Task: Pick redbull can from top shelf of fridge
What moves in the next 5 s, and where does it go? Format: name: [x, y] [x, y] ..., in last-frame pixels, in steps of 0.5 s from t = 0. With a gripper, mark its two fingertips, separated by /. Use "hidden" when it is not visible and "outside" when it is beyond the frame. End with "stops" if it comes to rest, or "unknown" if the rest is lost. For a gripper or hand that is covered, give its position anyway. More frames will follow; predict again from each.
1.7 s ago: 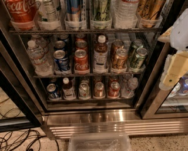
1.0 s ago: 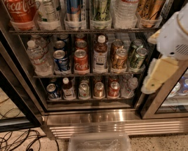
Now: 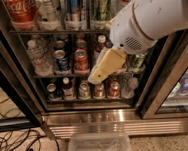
robot gripper with yellow fingers: [91, 81]/[106, 25] [86, 80]/[105, 23] [70, 84]/[99, 30] [58, 84]/[96, 37] [63, 72]/[107, 37] [68, 60]/[118, 36] [67, 54]/[119, 35] [64, 51]/[113, 33] [61, 47]/[104, 30] [57, 41]/[98, 26] [53, 35]/[89, 20]

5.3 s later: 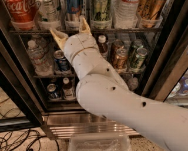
blue and silver Red Bull can: [75, 12] [75, 12] [75, 12] [75, 12] [75, 12] [75, 12] [75, 12] [72, 11] [70, 9] [70, 7] [71, 1]
robot gripper with yellow fingers: [51, 29]/[83, 17] [54, 22]/[80, 13] [55, 19]/[82, 10] [56, 17]/[85, 8] [58, 15]/[87, 6] [59, 13]/[88, 4] [59, 13]/[87, 4] [60, 12]/[81, 4] [60, 11]/[78, 4] [60, 8]/[78, 3] [60, 0]/[79, 0]

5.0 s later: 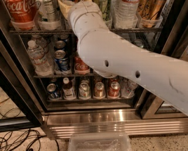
blue and silver Red Bull can: [71, 1] [71, 4] [71, 8] [75, 13] [84, 20] [84, 24] [86, 35] [87, 48] [88, 59] [88, 69] [83, 81]
robot gripper with yellow fingers: [60, 0]/[79, 0] [59, 3]/[79, 1] [58, 6]/[78, 3] [61, 11]/[80, 7] [72, 20]/[88, 17] [72, 25]/[87, 21] [74, 38]/[85, 33] [75, 53]/[83, 45] [77, 64]/[83, 54] [79, 75]/[83, 63] [73, 88]/[78, 74]

